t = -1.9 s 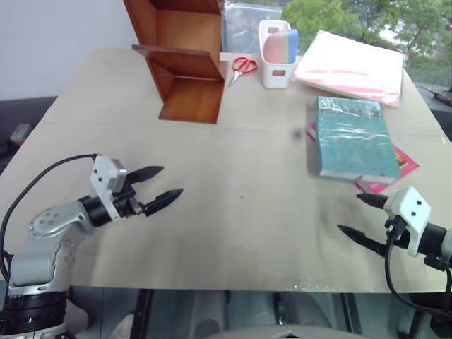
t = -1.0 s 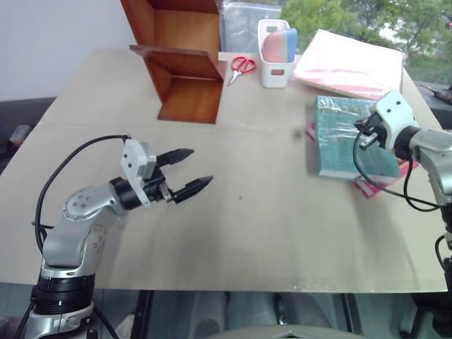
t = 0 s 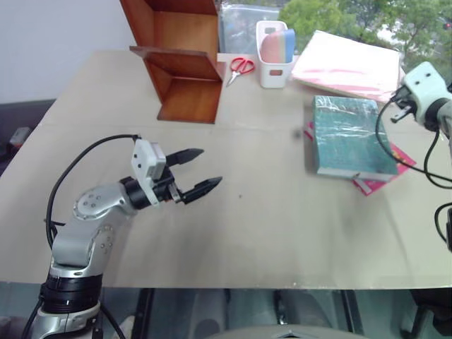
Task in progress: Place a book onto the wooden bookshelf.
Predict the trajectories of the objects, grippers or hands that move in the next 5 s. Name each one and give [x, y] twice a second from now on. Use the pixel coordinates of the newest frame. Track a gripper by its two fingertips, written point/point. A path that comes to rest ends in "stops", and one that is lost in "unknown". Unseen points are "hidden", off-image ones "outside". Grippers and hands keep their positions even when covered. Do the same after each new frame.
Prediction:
teal plastic-wrapped book: [352, 137] [352, 137] [346, 135] [328, 134] [291, 134] [291, 135] [291, 135] [297, 136] [314, 138] stops
left gripper: [204, 150]/[222, 177] [210, 154]/[225, 187] [212, 154]/[224, 191] [213, 153]/[224, 190] [214, 152]/[226, 189] [209, 156]/[222, 191] [207, 153]/[220, 186] [203, 153]/[218, 184] [203, 151]/[218, 183] [212, 145]/[227, 174] [251, 147]/[251, 155]
right gripper: [390, 100]/[393, 95] [386, 130]/[387, 125] [376, 137]/[377, 133] [358, 138]/[358, 134] [323, 142]/[323, 138] [345, 137]/[345, 135] [282, 136]/[282, 133] [309, 147]/[310, 143] [329, 149]/[330, 146] [319, 166]/[327, 148] [329, 181]/[356, 149]

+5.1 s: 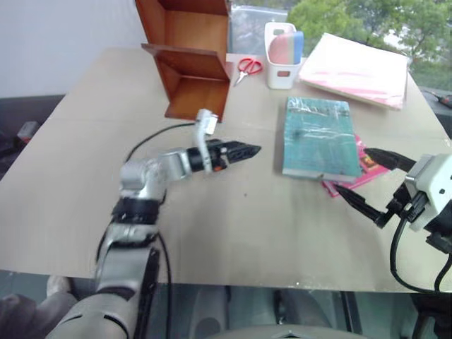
teal plastic-wrapped book: [317, 138] [319, 139] [321, 139] [321, 140] [320, 140] [319, 140] [323, 146] [323, 140] [323, 140] [323, 140] [316, 126]
left gripper: [261, 148]/[256, 151] [279, 152]/[274, 159] [296, 156]/[291, 166] [306, 156]/[301, 170] [301, 146]/[297, 158] [297, 136]/[292, 146] [296, 147]/[293, 155] [305, 139]/[302, 152] [303, 143]/[300, 152] [307, 141]/[302, 150] [293, 132]/[290, 140]
right gripper: [333, 184]/[364, 150] [329, 182]/[362, 148] [325, 179]/[361, 147] [319, 177]/[356, 146] [319, 177]/[357, 148] [320, 177]/[358, 149] [321, 179]/[357, 150] [317, 176]/[353, 145] [318, 179]/[353, 149] [345, 206]/[381, 177] [336, 196]/[373, 164]

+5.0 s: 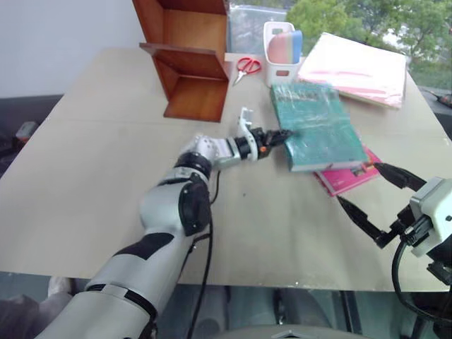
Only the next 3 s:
teal plastic-wrapped book: [316, 126] [336, 33] [200, 28] [189, 45] stops
left gripper: [293, 132]/[290, 140] [311, 31]/[312, 44] [211, 21]/[211, 35] [206, 32]/[206, 54] [200, 25]/[202, 69] [210, 81]/[223, 112] [210, 135]/[233, 156]
right gripper: [336, 196]/[373, 164] [320, 177]/[351, 144] [335, 160]/[369, 127] [331, 121]/[368, 79] [324, 115]/[360, 75] [336, 150]/[367, 119] [355, 194]/[383, 169]

